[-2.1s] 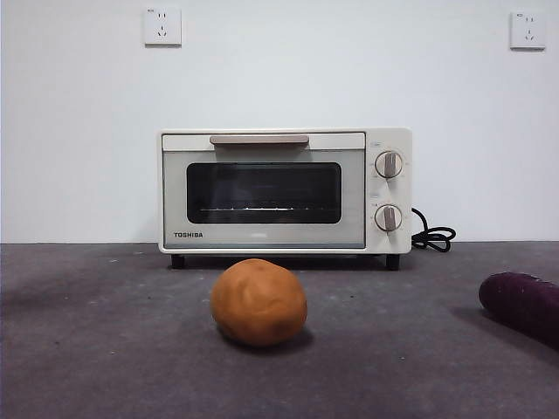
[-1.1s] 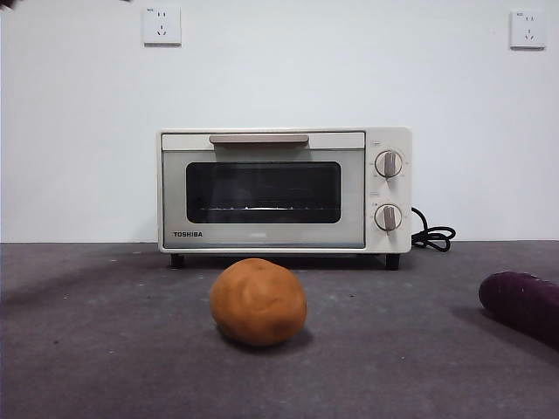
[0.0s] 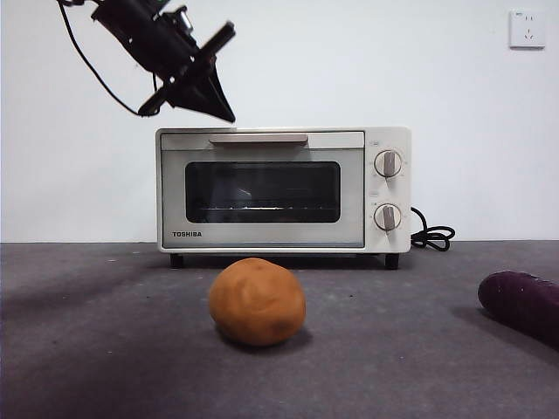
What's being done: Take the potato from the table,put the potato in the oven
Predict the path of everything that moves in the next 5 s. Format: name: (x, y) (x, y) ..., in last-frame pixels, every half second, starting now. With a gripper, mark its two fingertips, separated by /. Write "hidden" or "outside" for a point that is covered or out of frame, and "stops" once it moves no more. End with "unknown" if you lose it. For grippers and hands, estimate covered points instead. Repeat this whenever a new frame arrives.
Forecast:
oven door with glass window: (264, 190) (264, 190) (263, 190) (262, 190) (261, 192) (259, 200) (257, 211) (256, 223) (255, 251) stops
left gripper: (231, 122)/(235, 120) (229, 136)/(233, 134) (227, 137)/(232, 135) (232, 141)/(236, 140) (235, 150)/(239, 148) (225, 169)/(230, 168) (218, 198)/(223, 197) (215, 228)/(221, 227) (209, 249)/(214, 249) (208, 15)/(213, 13) outside

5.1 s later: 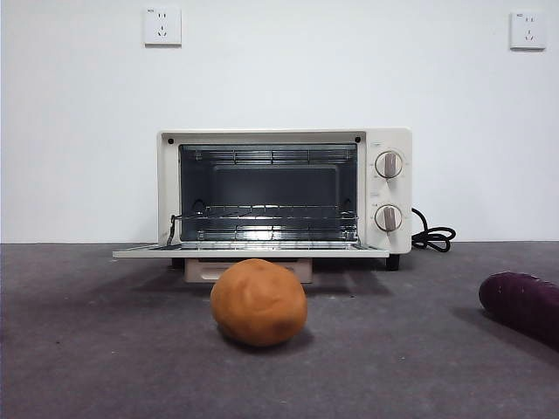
orange-brown potato: (259, 302) (259, 302) (259, 302) (259, 302) (252, 271) (240, 209) (235, 144) (257, 165) (276, 174) (281, 183) (282, 190)
right gripper: outside (304, 3)/(382, 23) (226, 134)/(320, 177) (207, 256)/(306, 261) (199, 267)/(291, 261) (203, 213)/(277, 207) (207, 146)/(262, 152) (233, 168)/(281, 172) (254, 177)/(298, 180) (259, 186)/(303, 188) (260, 194)/(305, 196)

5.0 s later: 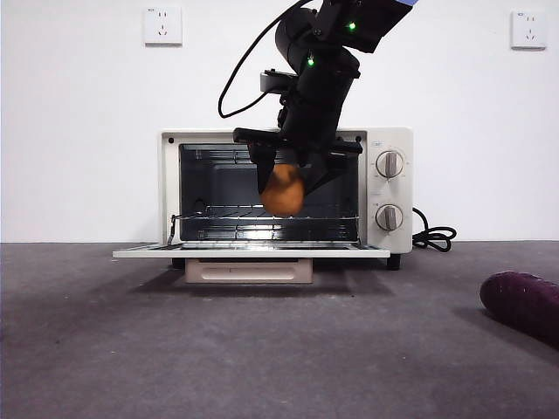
oven door with glass window: (255, 251) (255, 251) (255, 251) (255, 251) (255, 251) (255, 251) (254, 254) (255, 250) (256, 238) (260, 208) (263, 191)
left gripper: outside outside outside (49, 58)/(55, 54) (66, 158)/(72, 154) (87, 258)/(93, 254) (106, 263)/(111, 259) (103, 278)/(108, 275) (127, 265)/(131, 262) (152, 200)/(156, 197) (165, 146)/(168, 143)
right gripper: (260, 194)/(304, 196) (264, 182)/(329, 187) (298, 103)/(376, 116) outside outside outside outside outside outside outside outside

